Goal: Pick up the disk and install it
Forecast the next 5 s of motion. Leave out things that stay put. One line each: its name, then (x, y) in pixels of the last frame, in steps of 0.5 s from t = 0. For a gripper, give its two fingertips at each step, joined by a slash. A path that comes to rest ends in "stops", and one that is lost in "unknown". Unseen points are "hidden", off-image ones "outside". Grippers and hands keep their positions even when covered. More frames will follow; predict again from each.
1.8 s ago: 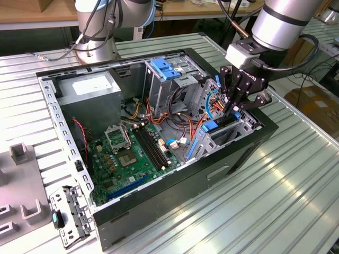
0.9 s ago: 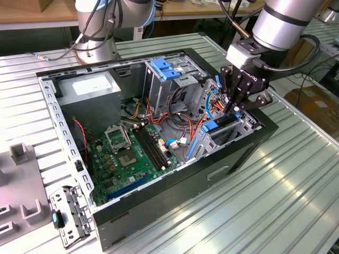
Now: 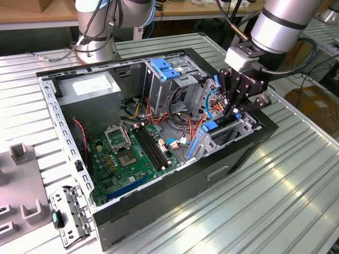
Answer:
gripper: (227, 113)/(229, 115) (227, 113)/(229, 115) (228, 108)/(233, 112) (231, 110)/(231, 110) (231, 110)/(231, 110) (231, 110)/(231, 110) (231, 110)/(231, 110) (228, 111)/(228, 111) (229, 109)/(229, 109) (231, 105)/(232, 105) (233, 102)/(233, 102)

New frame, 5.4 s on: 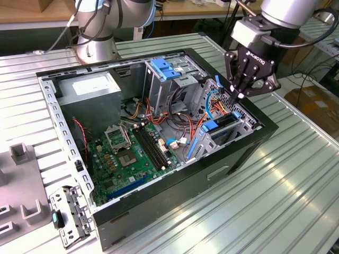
gripper: (233, 101)/(234, 102) (233, 96)/(233, 96) (230, 90)/(230, 90) (224, 85)/(224, 85) (222, 85)/(222, 85) (220, 87)/(224, 90) (220, 91)/(224, 94) (221, 94)/(223, 96) (222, 95)/(223, 97) (223, 99)/(225, 100) (222, 100)/(224, 101)

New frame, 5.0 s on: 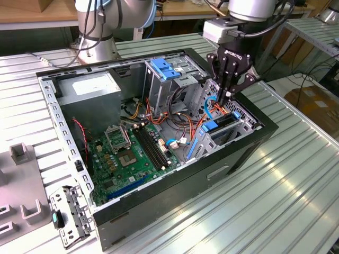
gripper: (222, 100)/(224, 101) (221, 101)/(223, 103) (221, 101)/(223, 103) (222, 102)/(224, 104) (222, 104)/(224, 105) (222, 105)/(224, 107) (225, 110)/(227, 112) stops

